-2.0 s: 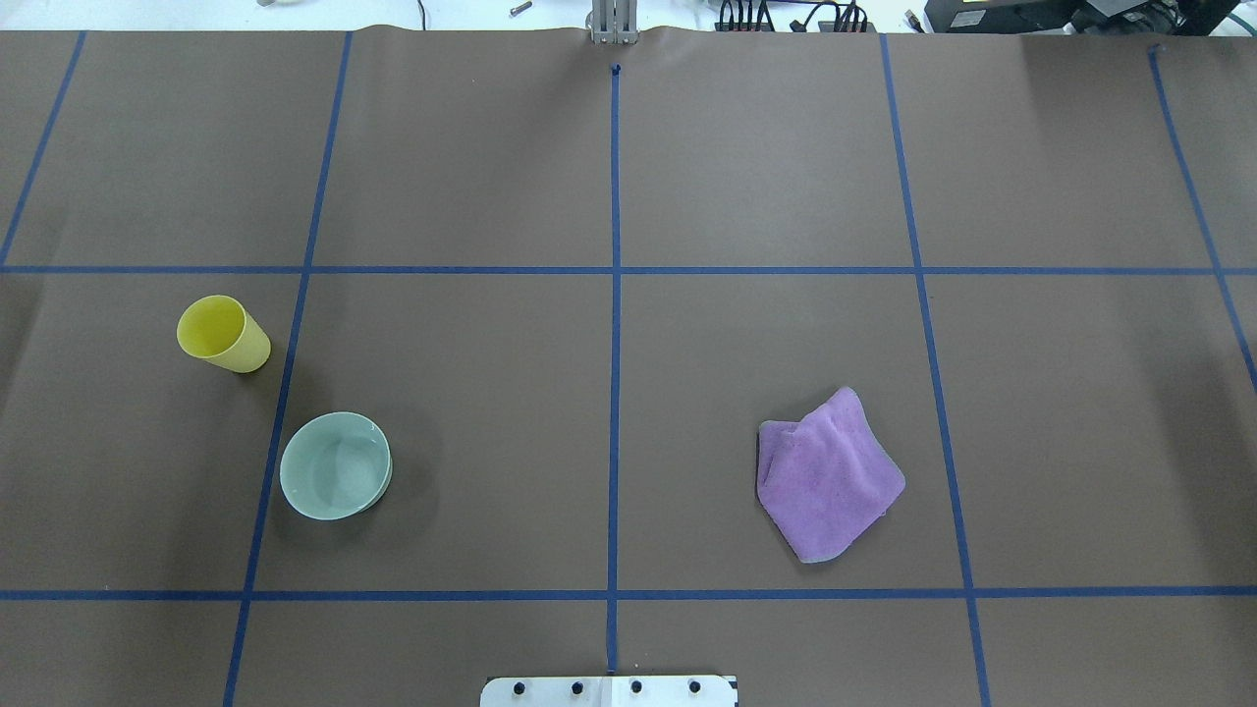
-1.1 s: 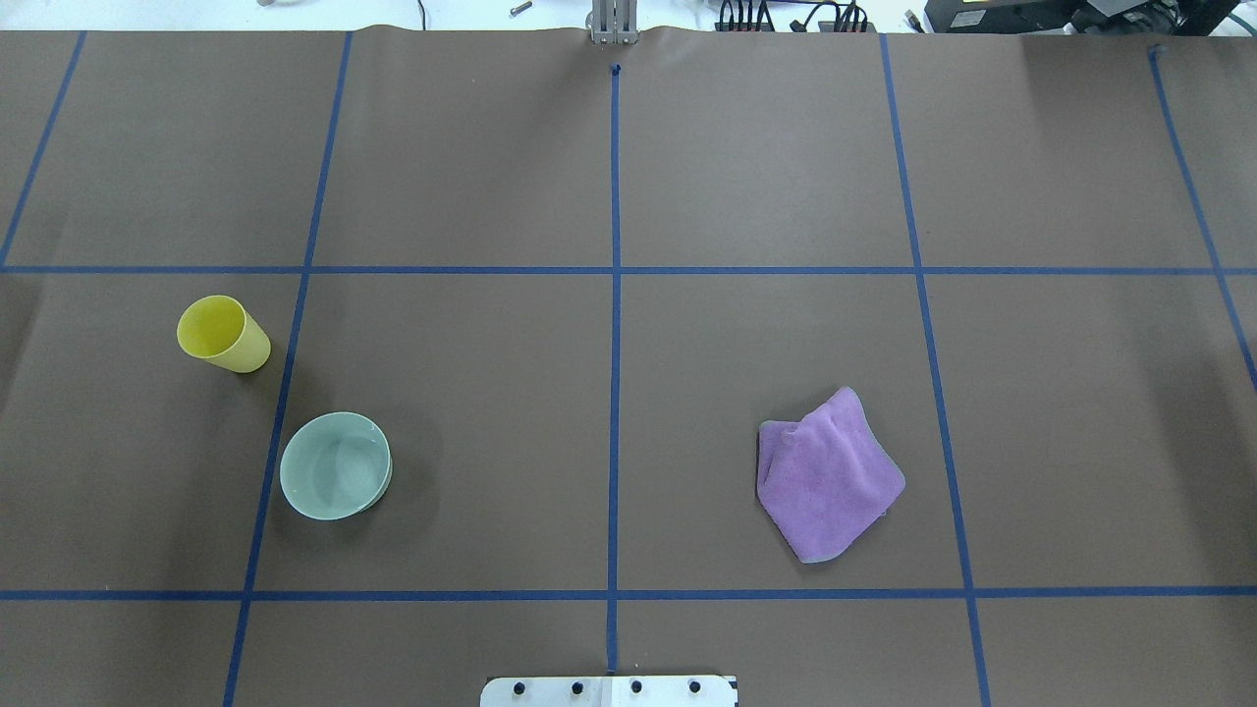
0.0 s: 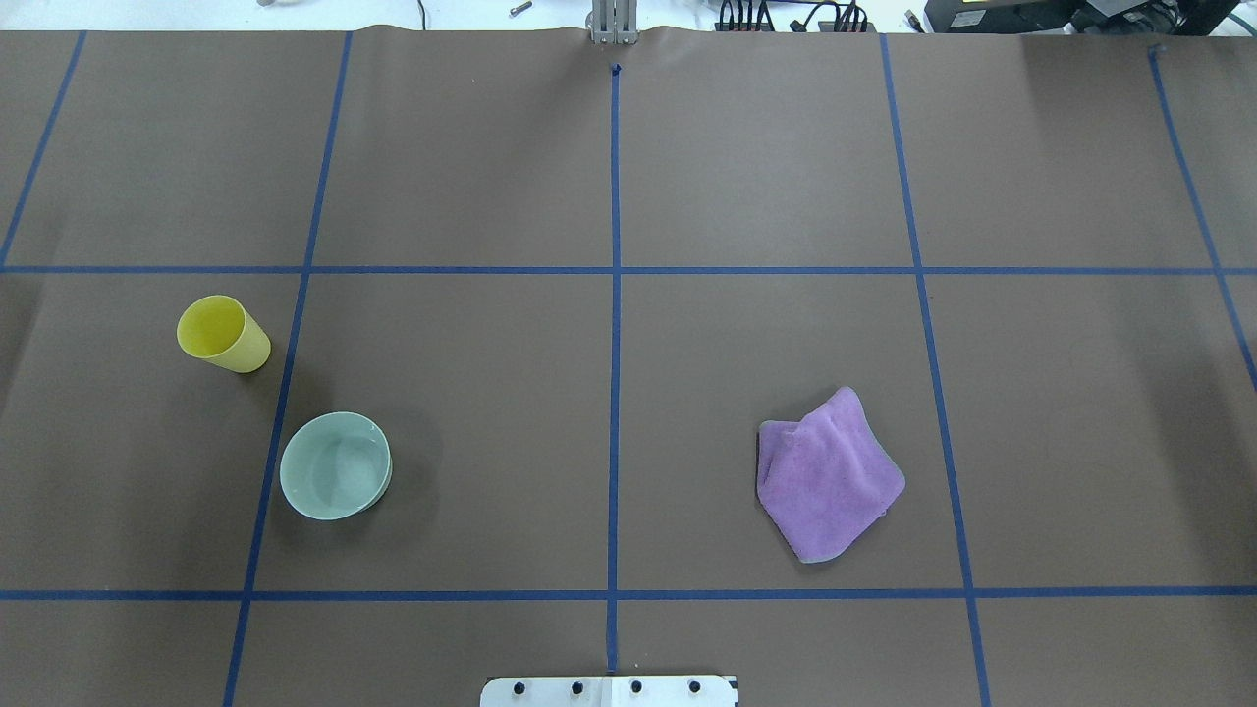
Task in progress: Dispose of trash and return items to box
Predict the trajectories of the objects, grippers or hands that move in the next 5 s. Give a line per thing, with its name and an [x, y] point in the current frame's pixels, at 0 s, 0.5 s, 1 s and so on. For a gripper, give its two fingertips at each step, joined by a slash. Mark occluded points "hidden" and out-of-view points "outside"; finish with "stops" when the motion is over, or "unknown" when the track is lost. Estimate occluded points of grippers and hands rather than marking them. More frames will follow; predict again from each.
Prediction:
yellow cup: [224, 334] [224, 334] [224, 334] [224, 334] [224, 334] [224, 334] [199, 312] [89, 265] hidden hidden hidden
robot's left gripper: outside outside outside/[63, 252] [116, 301]/[187, 284] [139, 321]/[208, 306] [177, 340]/[213, 333] [187, 333]/[189, 333] [24, 263]/[26, 262] outside outside outside

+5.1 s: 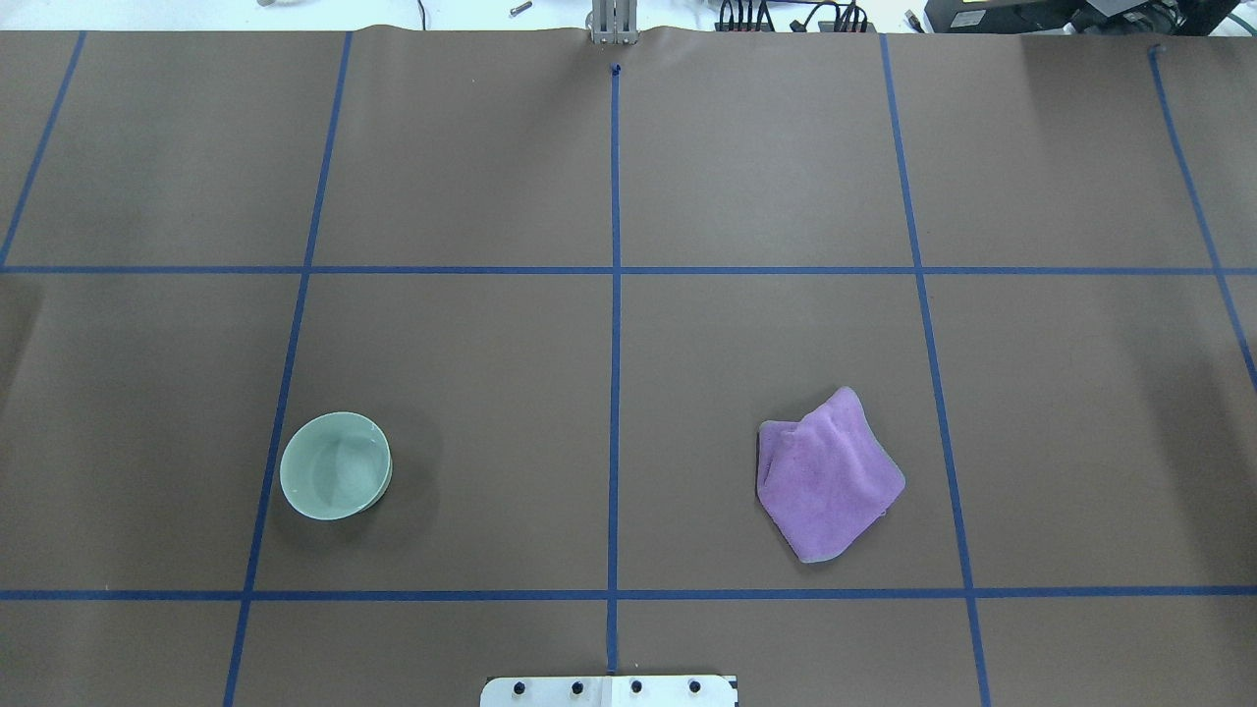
robot's left gripper: outside outside outside outside outside outside [76, 272]/[157, 247] [239, 401]/[313, 377] [247, 468]/[320, 448] [296, 485]/[345, 471] [321, 479]/[323, 478]

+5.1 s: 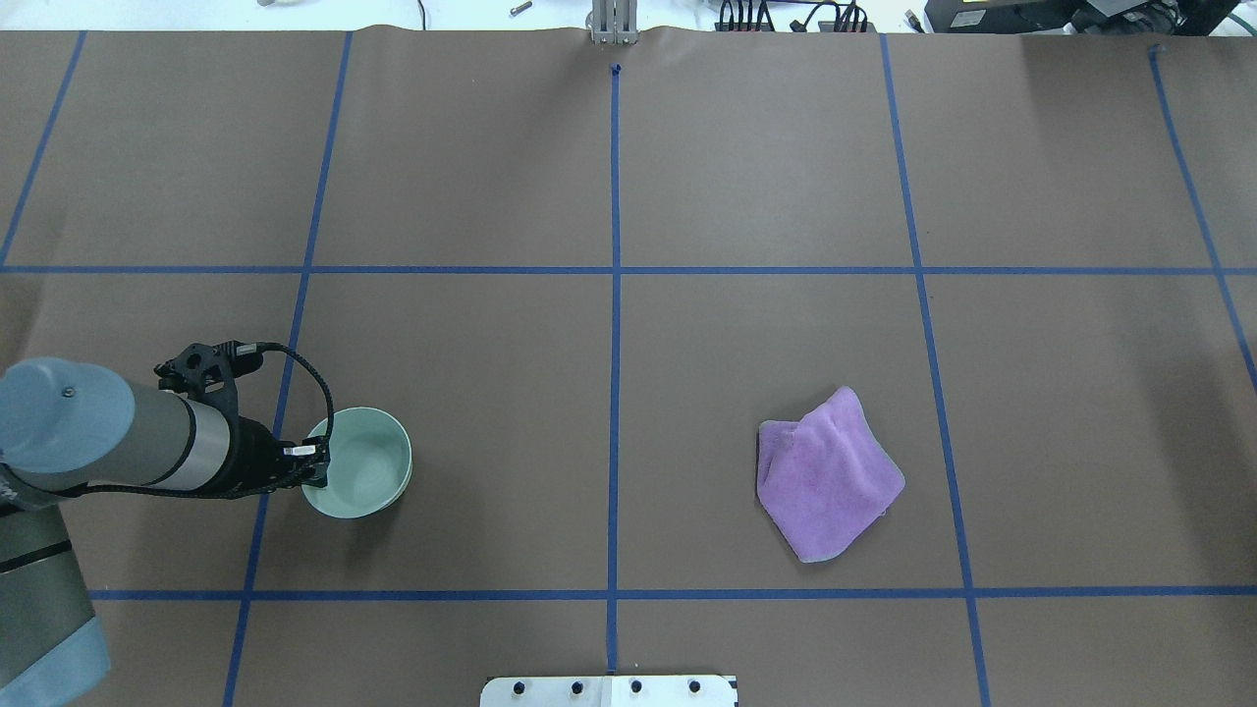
pale green bowl: [357, 462] [227, 377] [31, 277] hidden hidden hidden hidden hidden hidden hidden hidden
robot's left gripper: [318, 477]/[320, 477] [227, 403]/[228, 402] outside outside outside outside outside outside outside outside outside

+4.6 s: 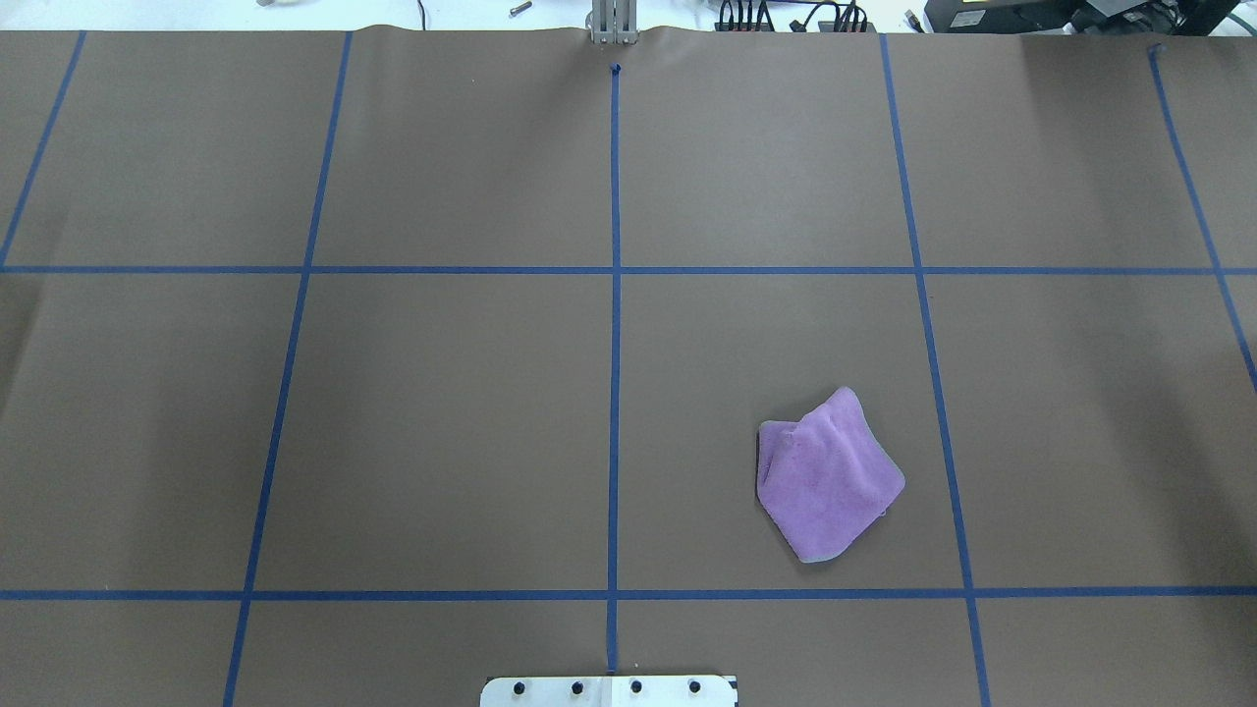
purple cloth: [827, 475] [827, 475] [827, 475] [827, 475] [827, 475] [823, 476] [819, 477] [821, 430] [873, 360] [1031, 259] [1217, 231]
robot's right gripper: outside [1241, 314]/outside [1049, 353]/[1129, 358] [847, 407]/[922, 413] [790, 445]/[862, 448] [783, 454]/[852, 456] [799, 449]/[819, 449] [802, 414]/[805, 415] [860, 333]/[864, 334] [1062, 224]/[1066, 225] outside

